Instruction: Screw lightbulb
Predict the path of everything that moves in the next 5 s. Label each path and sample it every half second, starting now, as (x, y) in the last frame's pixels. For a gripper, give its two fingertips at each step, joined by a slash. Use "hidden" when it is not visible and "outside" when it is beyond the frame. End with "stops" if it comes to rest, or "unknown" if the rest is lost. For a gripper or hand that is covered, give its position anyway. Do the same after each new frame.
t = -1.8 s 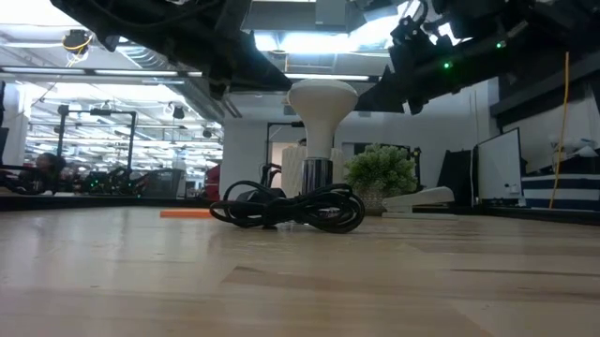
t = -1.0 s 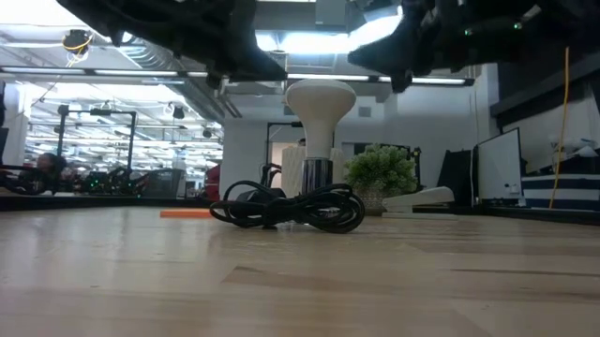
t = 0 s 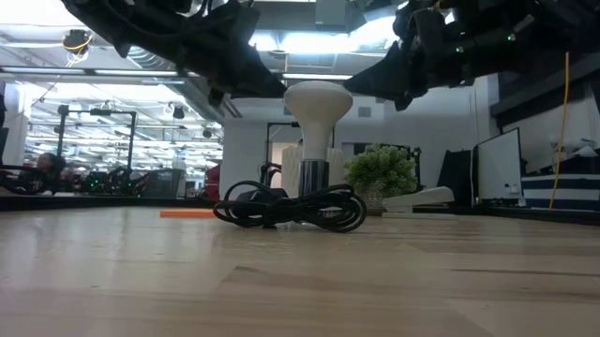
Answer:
white light bulb: (318, 124) (319, 124) (318, 124) (318, 124) (318, 124) (319, 124) (314, 124) (305, 124) stops
robot's left gripper: (289, 92)/(289, 92) (289, 88)/(289, 88) (300, 43)/(300, 43) (285, 94)/(285, 94) (289, 99)/(289, 99) (289, 94)/(289, 94) (290, 94)/(290, 94) (288, 91)/(288, 91) (281, 104)/(281, 104) (263, 131)/(263, 131) (275, 71)/(275, 71)
robot's right gripper: (345, 96)/(345, 96) (344, 94)/(344, 94) (340, 63)/(340, 63) (352, 69)/(351, 70) (348, 90)/(348, 91) (348, 95)/(348, 95) (350, 102)/(350, 102) (349, 99)/(349, 100) (349, 100)/(349, 100) (349, 91)/(348, 92) (350, 77)/(349, 78)

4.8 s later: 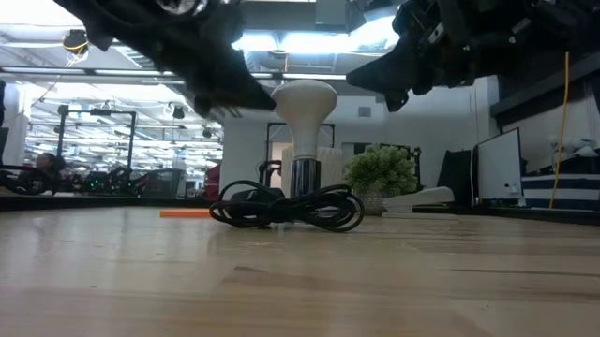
white light bulb: (305, 124) (305, 124) (305, 124) (305, 124) (305, 124) (305, 124) (290, 136) (265, 155) (351, 164) (466, 170) (540, 177)
chrome lamp socket: (306, 195) (306, 195) (306, 195) (306, 195) (306, 195) (306, 195) (324, 195) (353, 196) (359, 197) stops
bundled black power cord: (287, 208) (287, 208) (287, 208) (287, 208) (287, 208) (287, 208) (341, 209) (430, 211) hidden hidden hidden
robot's left gripper: (274, 107)/(274, 107) (268, 67)/(268, 67) (276, 103)/(276, 103) (279, 101)/(279, 101) (281, 100)/(281, 100) (280, 100)/(280, 100) (281, 97)/(281, 97) (279, 99)/(279, 99) outside outside outside
robot's right gripper: (350, 77)/(349, 78) (346, 63)/(346, 64) (344, 69)/(344, 69) (334, 75)/(334, 76) (334, 87)/(334, 87) (336, 93)/(336, 94) (340, 100)/(340, 101) (340, 106)/(340, 106) (344, 64)/(344, 64) (399, 5)/(398, 7) outside

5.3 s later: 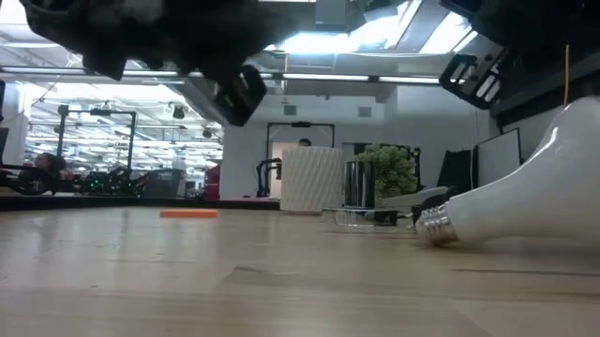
white light bulb: (548, 183) (520, 190) (528, 190) (536, 189) (549, 185) (558, 179) (553, 175) (485, 175) (378, 176) (272, 178) (265, 181)
robot's left gripper: (289, 26)/(289, 26) (346, 60)/(346, 50) (347, 32)/(348, 20) outside outside outside (149, 40)/(143, 31) (156, 70)/(151, 63) (157, 75)/(152, 70) stops
robot's right gripper: outside outside outside outside outside outside outside/(489, 1) (475, 51)/(474, 52) (470, 75)/(469, 76) (474, 112)/(473, 113) (478, 89)/(477, 90)

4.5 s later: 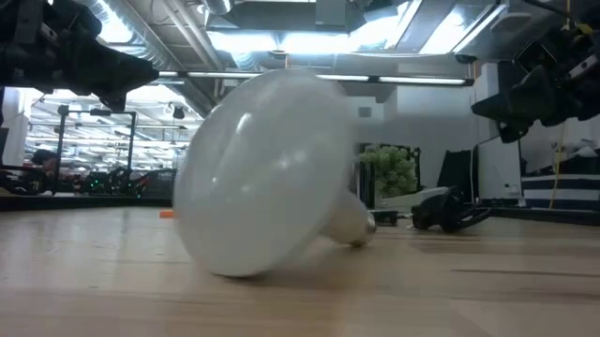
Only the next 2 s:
white light bulb: (272, 178) (265, 181) (257, 185) (258, 187) (272, 187)
robot's right gripper: (474, 112)/(473, 113) (478, 89)/(477, 90) (479, 80)/(478, 81) stops

